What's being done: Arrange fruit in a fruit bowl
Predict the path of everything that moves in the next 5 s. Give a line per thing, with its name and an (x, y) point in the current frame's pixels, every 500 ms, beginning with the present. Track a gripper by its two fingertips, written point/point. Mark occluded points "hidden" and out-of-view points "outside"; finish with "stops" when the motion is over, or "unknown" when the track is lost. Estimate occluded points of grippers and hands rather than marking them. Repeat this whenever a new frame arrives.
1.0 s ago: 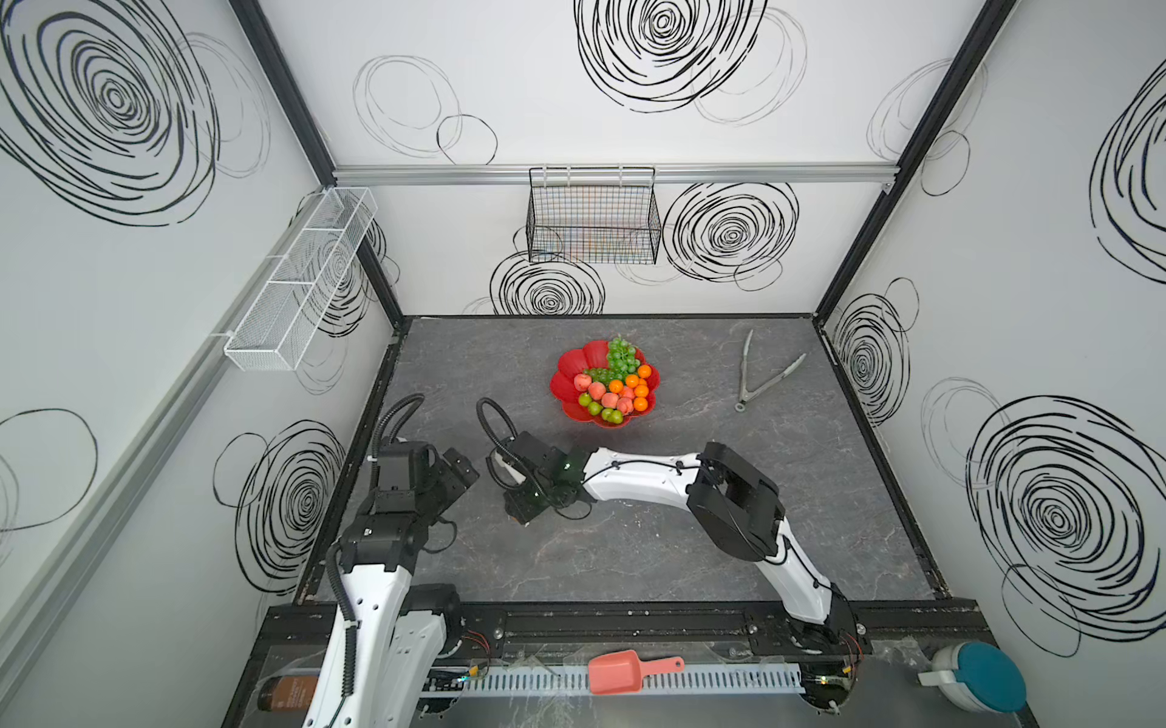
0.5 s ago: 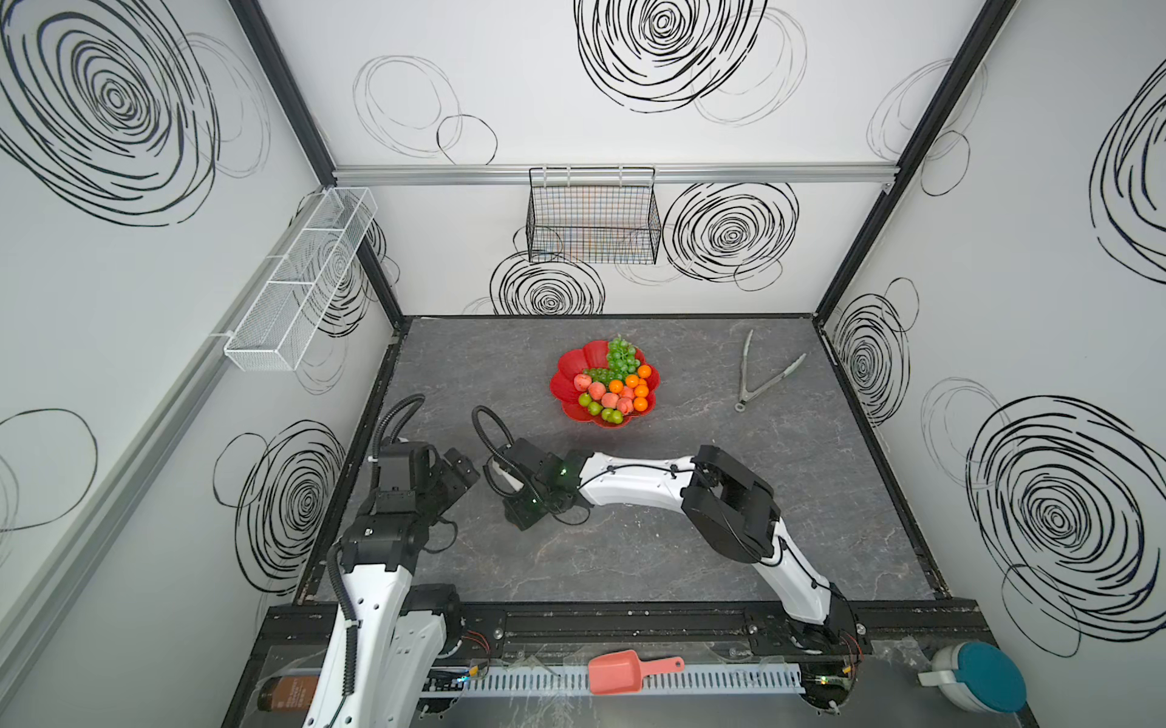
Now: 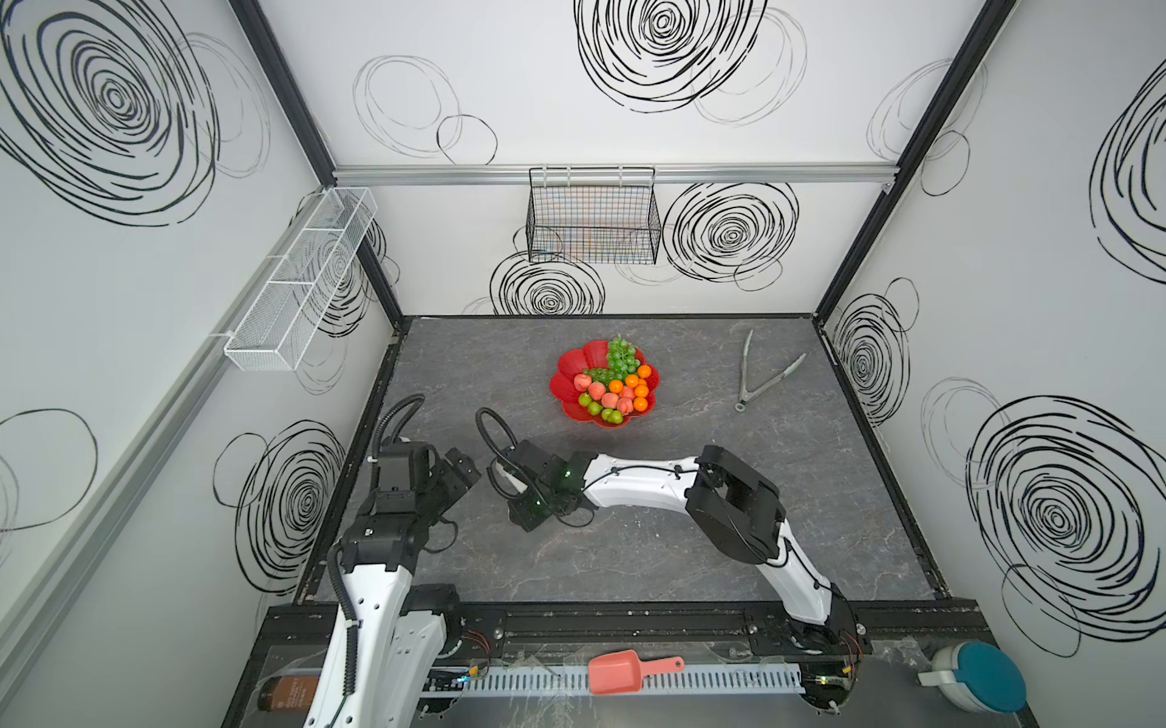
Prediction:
left gripper: (455, 450)/(479, 477) (476, 443)/(495, 470) (518, 435)/(532, 462) (553, 418)/(563, 445) (568, 405)/(578, 431) (574, 402)/(583, 428) (574, 402)/(583, 428) (572, 400)/(581, 428) (543, 405)/(550, 436) (499, 406)/(509, 439) (467, 406)/(487, 434)
right gripper: (527, 530)/(512, 510) (551, 525)/(537, 505) (585, 494)/(574, 474) (612, 452)/(603, 434) (632, 408)/(626, 391) (630, 399)/(625, 380) (630, 400)/(625, 382) (630, 400)/(625, 382) (679, 420)/(676, 395) (723, 421)/(730, 394) (755, 426)/(772, 399)

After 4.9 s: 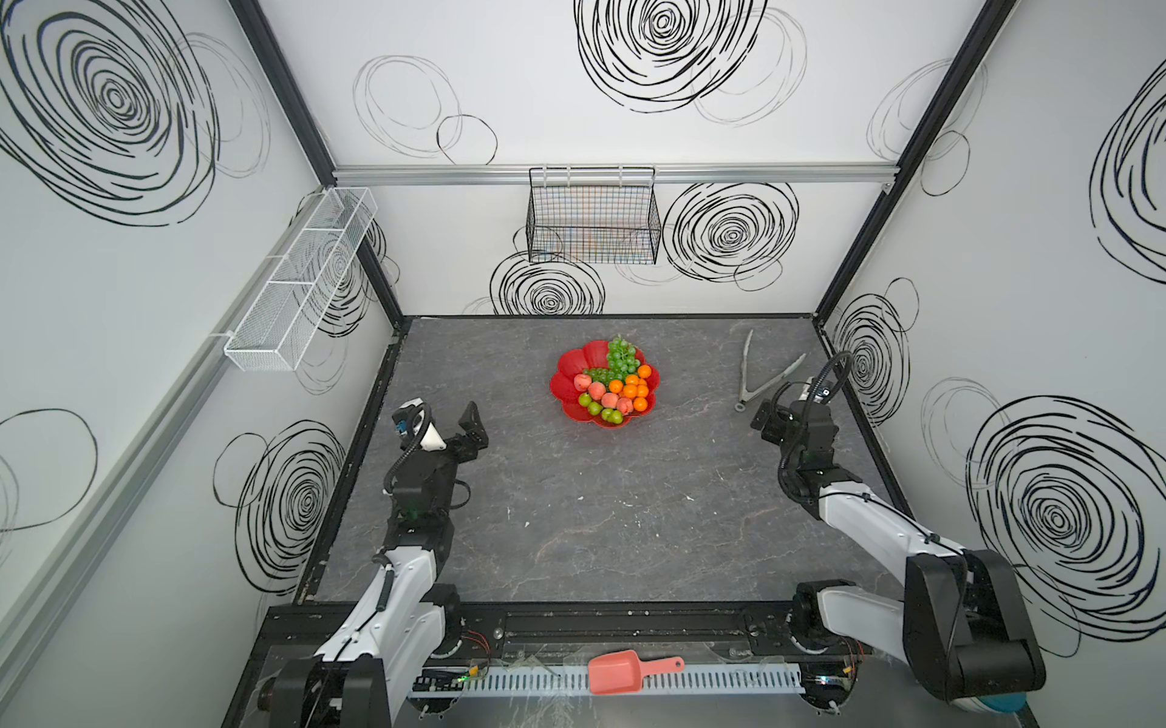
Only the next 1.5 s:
left gripper: (472, 402)/(485, 437) (446, 422)/(497, 422) (444, 422)/(496, 422) (450, 408)/(503, 408)
right gripper: (752, 426)/(767, 400) (763, 428)/(794, 391) (765, 411)/(811, 393) (762, 411)/(805, 397)

